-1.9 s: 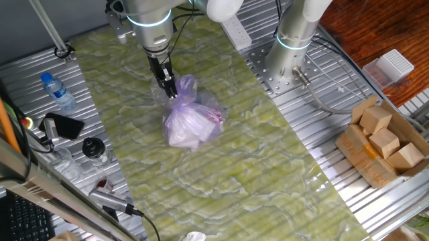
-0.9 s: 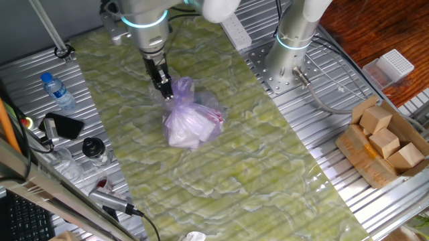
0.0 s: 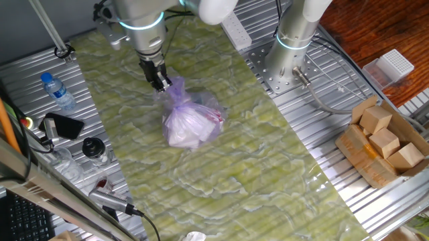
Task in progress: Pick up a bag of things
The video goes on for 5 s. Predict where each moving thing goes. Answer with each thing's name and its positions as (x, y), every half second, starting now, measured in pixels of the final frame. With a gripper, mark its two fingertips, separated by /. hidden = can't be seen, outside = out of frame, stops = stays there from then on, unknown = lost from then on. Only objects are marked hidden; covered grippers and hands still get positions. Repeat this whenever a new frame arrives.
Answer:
gripper: (161, 92)/(160, 91) (162, 91)/(162, 91) (163, 91)/(162, 90) (165, 91)/(162, 87) (169, 95)/(159, 81) (166, 103)/(151, 81) (165, 105)/(149, 84) (166, 106)/(147, 87) (166, 108)/(147, 89) (170, 109)/(150, 92) (180, 109)/(160, 93)

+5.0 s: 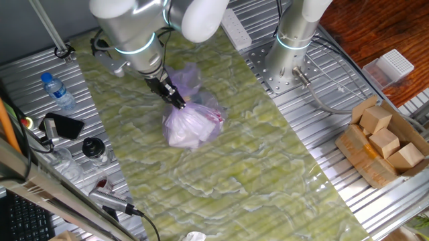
purple plastic bag of items: (192, 116) (193, 116) (193, 117) (194, 117) (194, 117) (194, 116) (195, 114) (196, 111) (194, 106) (188, 102) (189, 102)
gripper: (180, 109)/(160, 93) (189, 108)/(167, 94) (194, 105)/(175, 93) (193, 103)/(179, 94) (189, 100)/(184, 97) (186, 96)/(186, 96) (186, 92)/(186, 92) (189, 86)/(189, 86) (190, 83)/(190, 83) stops

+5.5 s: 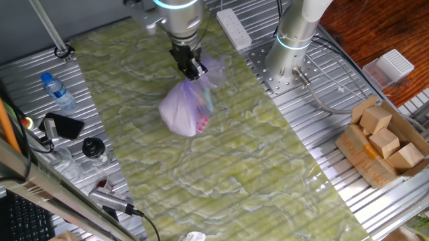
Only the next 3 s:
purple plastic bag of items: (189, 102) (189, 100) (190, 99) (192, 93) (192, 87) (193, 83) (195, 80)
gripper: (191, 80)/(191, 80) (190, 81)/(190, 81) (190, 78)/(190, 78) (189, 70)/(189, 70) (189, 65)/(189, 65) (191, 58)/(191, 58) (193, 56)/(193, 56)

